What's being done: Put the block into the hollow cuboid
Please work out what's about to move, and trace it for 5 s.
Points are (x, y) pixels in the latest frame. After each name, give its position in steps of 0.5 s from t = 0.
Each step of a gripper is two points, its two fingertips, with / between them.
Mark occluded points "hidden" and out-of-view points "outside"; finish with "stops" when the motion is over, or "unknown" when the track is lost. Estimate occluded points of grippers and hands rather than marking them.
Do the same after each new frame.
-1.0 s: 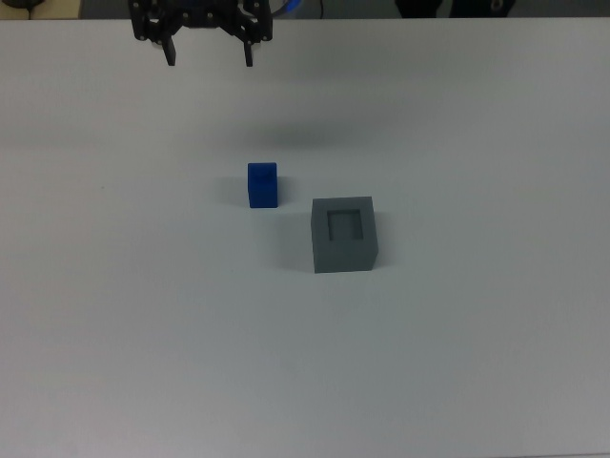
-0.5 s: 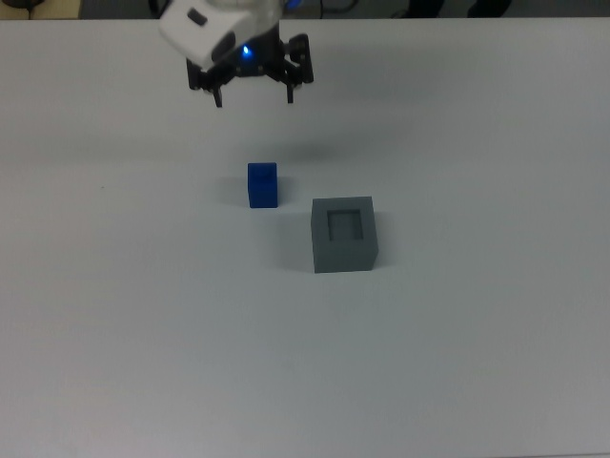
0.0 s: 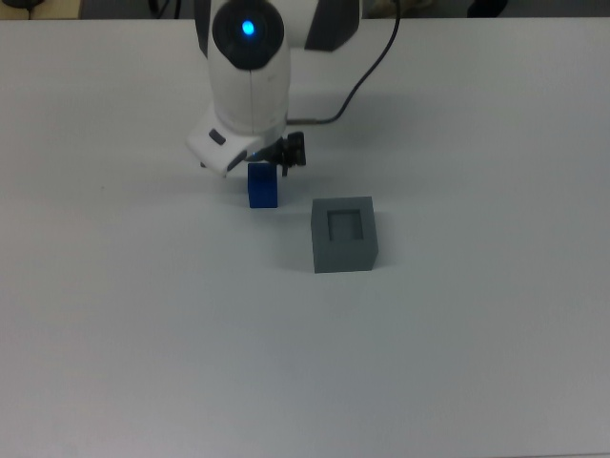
blue block: (263, 185) (263, 185) (265, 184) (276, 175) (307, 194) (340, 211) (346, 217) (347, 217) (345, 215) stops
gripper: (229, 173)/(284, 172) (241, 181)/(294, 182) (252, 182)/(282, 183) (237, 151)/(272, 151) (296, 190)/(330, 191) (329, 200)/(363, 204) (332, 209)/(365, 213) (332, 210)/(365, 212) (330, 205)/(362, 202) (320, 201)/(372, 198) (210, 82)/(284, 93)

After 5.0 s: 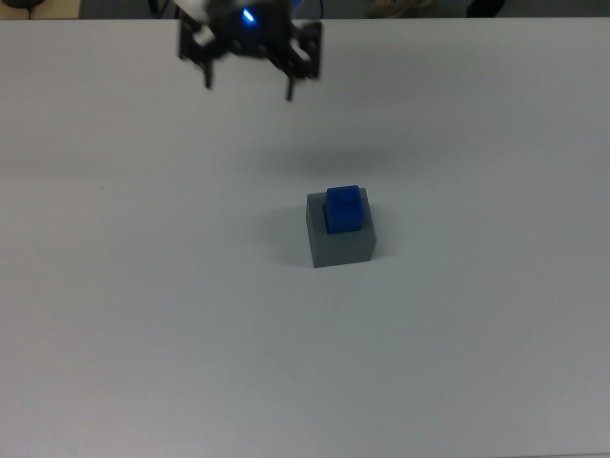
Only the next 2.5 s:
gripper: (210, 82)/(284, 93) (174, 42)/(245, 55) (157, 36)/(228, 47) (161, 36)/(233, 46) (160, 40)/(232, 50) (149, 42)/(220, 54)

